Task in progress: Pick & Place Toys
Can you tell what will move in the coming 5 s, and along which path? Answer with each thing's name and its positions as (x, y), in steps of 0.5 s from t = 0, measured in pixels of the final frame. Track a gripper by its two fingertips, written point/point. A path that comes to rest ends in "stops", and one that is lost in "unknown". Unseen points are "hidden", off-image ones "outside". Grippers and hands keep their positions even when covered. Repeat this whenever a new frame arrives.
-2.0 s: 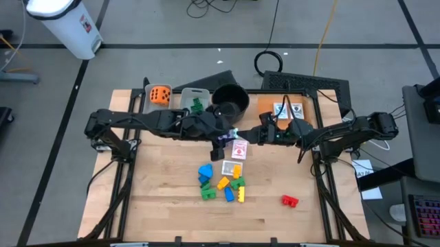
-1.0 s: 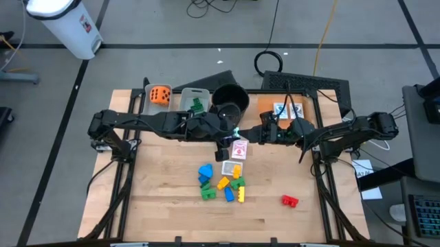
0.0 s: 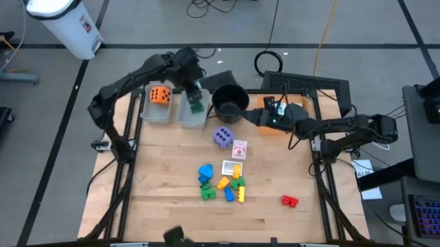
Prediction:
light teal block: (197, 86) (196, 98) (195, 105) (195, 108) (195, 109) (195, 109) (196, 109) hidden hidden (196, 109) (196, 109)
robot's left gripper: (196, 89)/(199, 93) (193, 100)/(195, 104) (192, 104)/(195, 108) (194, 107)/(196, 111) (193, 107)/(196, 112) (192, 106)/(195, 112) (189, 103)/(193, 111) (204, 87)/(208, 94) (218, 110)/(219, 118) (221, 140)/(222, 148) (229, 142)/(230, 149)

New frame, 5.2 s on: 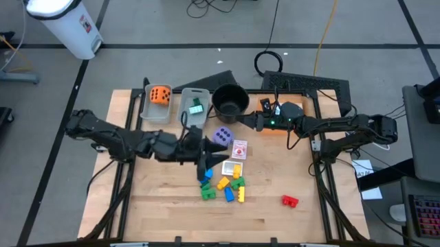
robot's left gripper: (229, 148)/(230, 156) (225, 148)/(227, 157) (227, 138)/(230, 147) (228, 140)/(230, 148) (225, 146)/(228, 155) stops
robot's right gripper: (235, 118)/(236, 117) (235, 118)/(236, 117) (236, 118)/(236, 117) (236, 118)/(236, 117) (237, 144)/(235, 139) (246, 171)/(246, 163) (242, 173)/(241, 166) (238, 171)/(238, 164) (239, 169)/(238, 163) (236, 173)/(236, 167) (236, 173)/(236, 172)

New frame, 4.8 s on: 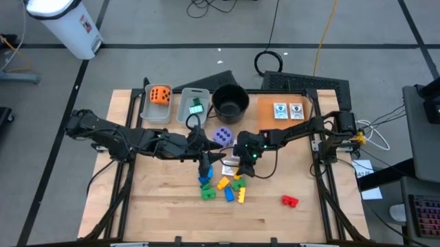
orange-yellow block: (237, 173) (230, 167) (226, 156) (225, 148) (224, 144) (224, 142) (223, 141) (223, 141) (223, 141) (220, 132) (211, 116)
robot's left gripper: (224, 147)/(227, 155) (224, 147)/(227, 155) (224, 149)/(226, 158) (224, 140)/(226, 151) (228, 139)/(230, 150) (228, 134)/(230, 145) (230, 133)/(233, 144) (231, 134)/(233, 142) (231, 134)/(233, 142) (229, 127)/(231, 135) (216, 109)/(218, 117)
robot's right gripper: (237, 175)/(237, 172) (231, 170)/(231, 169) (225, 161)/(225, 161) (225, 154)/(225, 153) (223, 143)/(223, 143) (224, 142)/(224, 142) (225, 141)/(225, 141) (225, 141)/(225, 141) (225, 141)/(224, 141) (231, 132)/(226, 132) (232, 126)/(227, 126)

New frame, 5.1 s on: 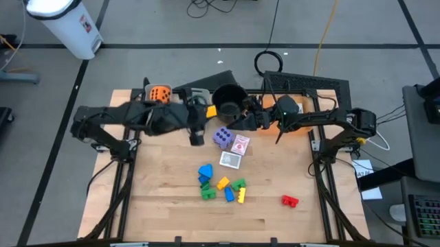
orange-yellow block: (208, 112) (197, 90) (191, 80) (197, 87) hidden hidden hidden hidden hidden (203, 101) (203, 101)
robot's left gripper: (212, 105)/(214, 114) (201, 86)/(202, 93) (193, 80)/(195, 86) (198, 89)/(199, 94) (198, 94)/(199, 99) (203, 97)/(203, 103) (203, 100)/(203, 105) (203, 98)/(203, 104) (203, 98)/(203, 105) (205, 87)/(206, 96) (206, 88)/(209, 96)
robot's right gripper: (232, 126)/(227, 126) (230, 128)/(226, 127) (225, 126)/(222, 125) (223, 124)/(221, 123) (222, 128)/(221, 126) (225, 125)/(224, 124) stops

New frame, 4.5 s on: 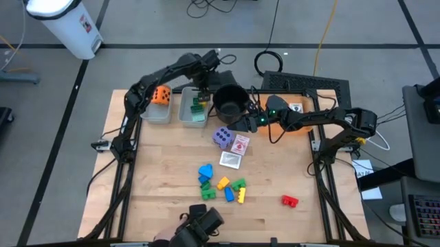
red block: (289, 201) (289, 201) (289, 201) (289, 201) (289, 201) (289, 201) (289, 201) (289, 201) (289, 200) (273, 193) (252, 183)
robot's left gripper: (205, 87)/(206, 96) (206, 88)/(209, 96) (205, 83)/(210, 93) (198, 118)/(202, 127) (197, 140)/(198, 150) (197, 140)/(199, 150) (203, 154)/(205, 162) (215, 173)/(217, 181) (216, 172)/(219, 179) (219, 168)/(221, 174) (222, 166)/(223, 173)
robot's right gripper: (228, 128)/(227, 127) (228, 127)/(227, 126) (227, 125)/(226, 124) (226, 114)/(225, 114) (216, 149)/(217, 145) (266, 184)/(267, 177) (291, 197)/(292, 189) (291, 202)/(292, 195) (290, 201)/(291, 197) (285, 202)/(285, 199) (253, 184)/(254, 181)

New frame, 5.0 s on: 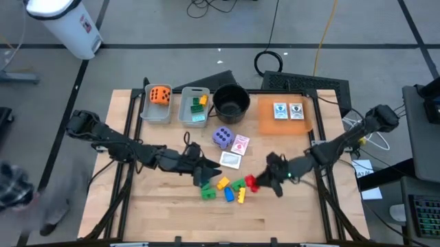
red block: (252, 183) (244, 165) (236, 148) (233, 137) (232, 134) (232, 135) (233, 136) (233, 138) stops
robot's left gripper: (222, 166)/(223, 173) (225, 156)/(224, 164) (225, 146)/(229, 158) (226, 139)/(231, 151) (229, 136)/(236, 147) (235, 135)/(240, 146) (237, 137)/(240, 147) (238, 141)/(240, 146) (239, 142)/(241, 150) stops
robot's right gripper: (253, 184)/(254, 181) (241, 157)/(240, 156) (236, 145)/(235, 144) (235, 133)/(235, 132) (235, 135)/(234, 134) (235, 136)/(234, 135) (235, 138)/(234, 137) stops

